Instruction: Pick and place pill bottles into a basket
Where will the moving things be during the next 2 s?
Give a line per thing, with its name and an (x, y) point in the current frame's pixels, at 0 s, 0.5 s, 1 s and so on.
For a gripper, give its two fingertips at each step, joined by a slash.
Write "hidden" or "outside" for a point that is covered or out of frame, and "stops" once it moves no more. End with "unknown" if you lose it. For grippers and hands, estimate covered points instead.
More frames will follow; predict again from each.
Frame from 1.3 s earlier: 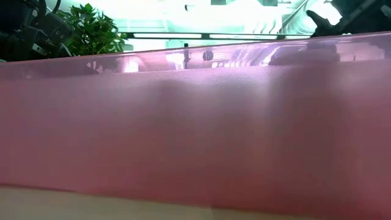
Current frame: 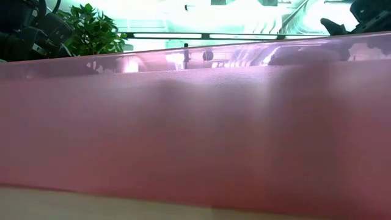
robot's right gripper: outside/(323, 18) (354, 2)/(321, 28) (332, 13)/(310, 38) stops

